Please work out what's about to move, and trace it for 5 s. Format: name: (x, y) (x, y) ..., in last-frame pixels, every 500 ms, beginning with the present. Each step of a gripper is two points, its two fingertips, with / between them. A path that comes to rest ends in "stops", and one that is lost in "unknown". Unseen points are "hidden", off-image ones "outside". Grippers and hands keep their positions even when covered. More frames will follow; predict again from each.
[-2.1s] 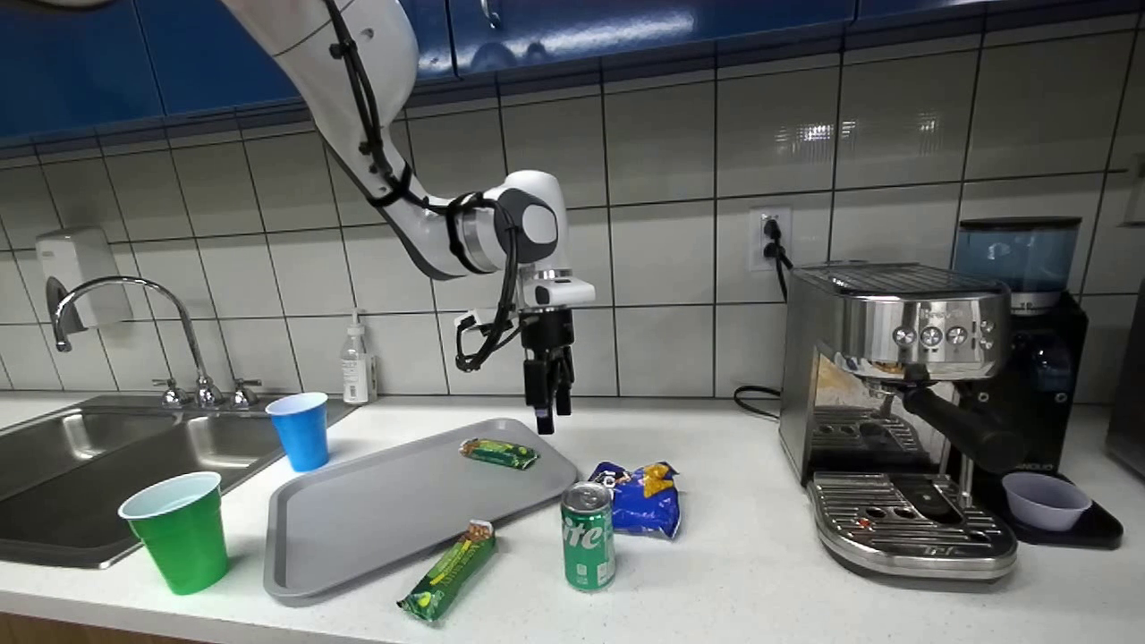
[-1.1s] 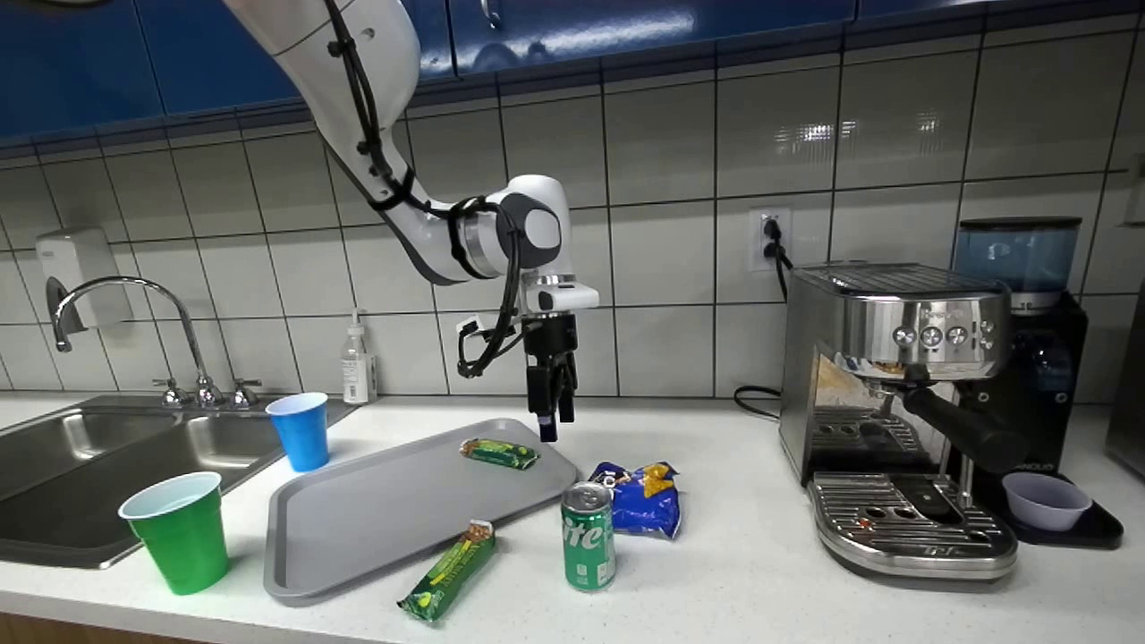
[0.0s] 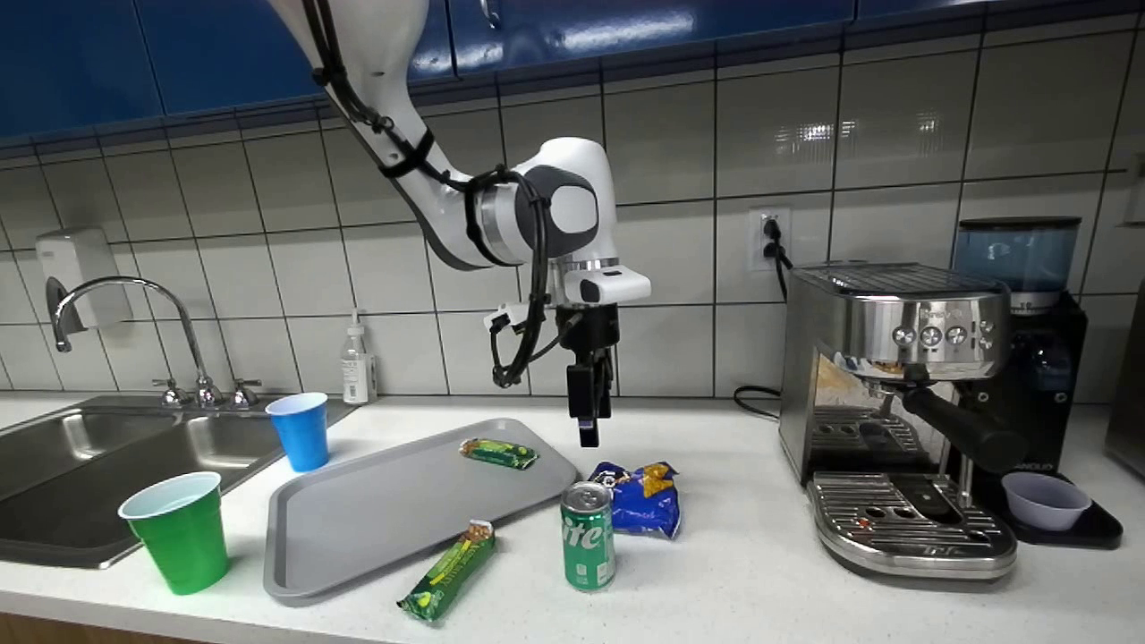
green Sprite can: (587, 537) (587, 537) (587, 537) (587, 537) (587, 537) (587, 537) (587, 537) (587, 537) (588, 537) (588, 529) (578, 500)
gripper: (594, 447)/(602, 420) (585, 461)/(589, 431) (587, 472)/(583, 440) (591, 493)/(583, 460) (588, 509)/(580, 473) (583, 527)/(575, 490) (582, 535)/(574, 498) (588, 536)/(580, 499) (590, 537)/(584, 511) (590, 536)/(584, 510) (581, 503)/(576, 477)

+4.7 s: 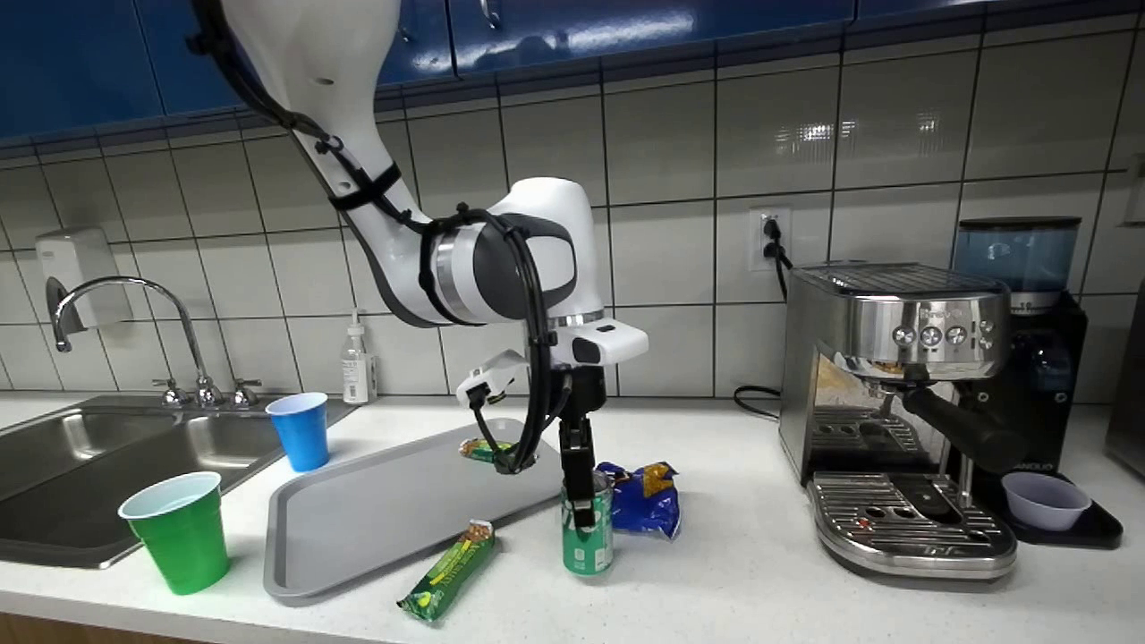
green Sprite can: (587, 522) (568, 482) (535, 466) (509, 456) (504, 452) (501, 456) (503, 461) stops
gripper: (588, 527)/(583, 500) (568, 486)/(564, 461) (533, 470)/(530, 446) (508, 460)/(507, 437) (501, 457)/(502, 435) (499, 460)/(500, 438) (501, 465)/(501, 443) (508, 453)/(509, 423) (524, 439)/(521, 407) (527, 440)/(516, 406) (520, 456)/(498, 421)

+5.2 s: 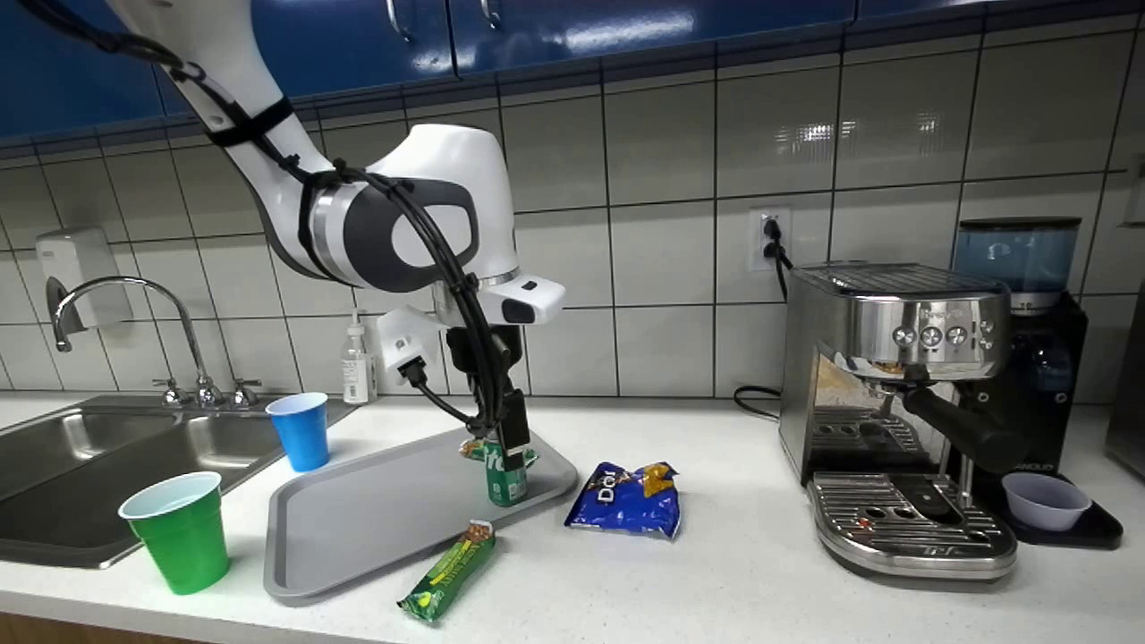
gripper: (516, 466)/(489, 430) (509, 480)/(479, 443) (509, 479)/(474, 445) (500, 491)/(453, 462) (491, 516)/(436, 493) (489, 542)/(428, 523) (486, 554)/(424, 539) (482, 564)/(419, 550) (479, 573)/(414, 563) (488, 578)/(423, 569) (483, 579)/(436, 572)

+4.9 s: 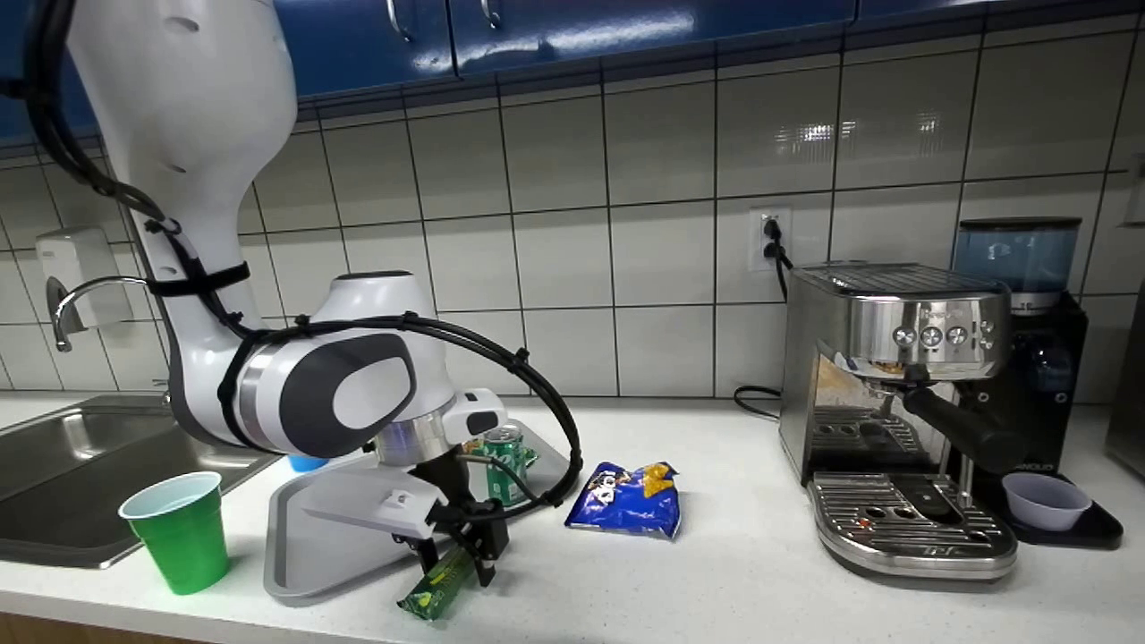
green wrapped granola bar: (447, 572) (455, 571) (458, 553) (442, 530) (427, 508) (423, 493) (427, 483) (432, 487) (435, 498) (438, 502) (441, 507)
gripper: (487, 578)/(430, 570) (474, 579)/(447, 576) (477, 560)/(450, 556) (456, 526)/(429, 523) (435, 513)/(409, 510) (441, 497)/(416, 494) (443, 490)/(418, 487) (448, 494)/(424, 492) (454, 501)/(422, 498) (466, 490)/(410, 485) (459, 485)/(403, 478)

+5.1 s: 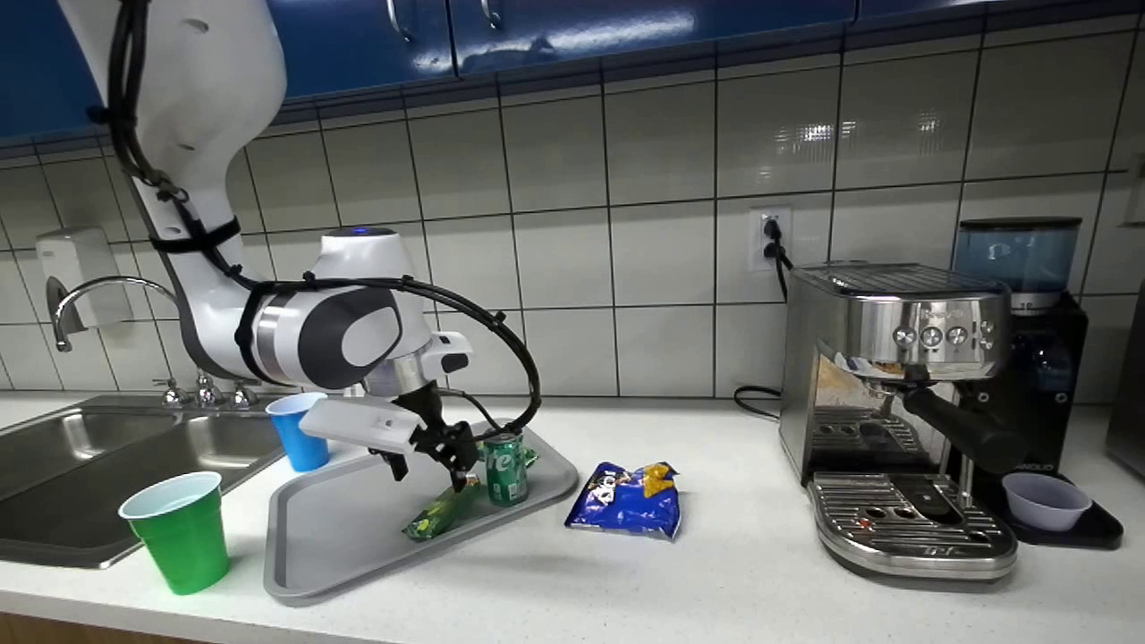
gripper: (458, 486)/(402, 478) (457, 486)/(401, 479) (457, 486)/(401, 479) (455, 487)/(399, 480) (436, 477)/(377, 474) (422, 458)/(359, 461) (384, 432)/(318, 440) (328, 425)/(258, 437) (302, 421)/(229, 437) (294, 427)/(217, 447) (286, 437)/(207, 461)

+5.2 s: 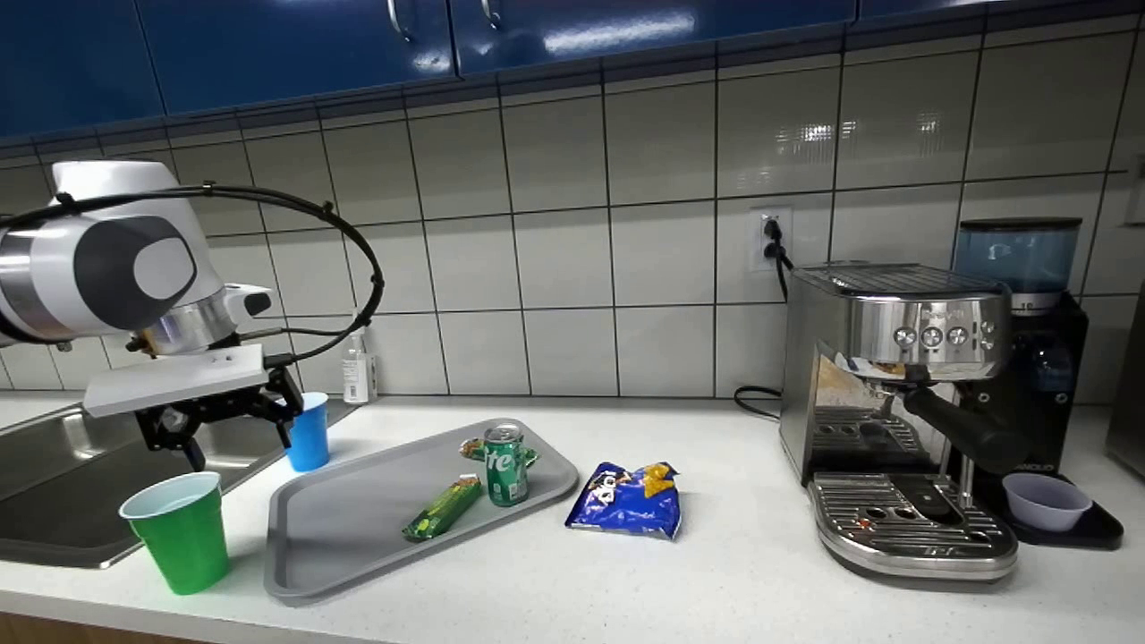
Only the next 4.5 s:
green plastic cup: (179, 531) (179, 531) (179, 531) (178, 532) (178, 534) (176, 535) (181, 523) (219, 490) (261, 469) (296, 470)
gripper: (284, 442)/(204, 466) (276, 453)/(193, 478) (265, 476)/(179, 502) (264, 488)/(181, 513) (240, 508)/(205, 517) (220, 513)/(217, 514) (220, 504)/(217, 504) (254, 471)/(252, 471) (295, 453)/(292, 453) (327, 452)/(325, 453)

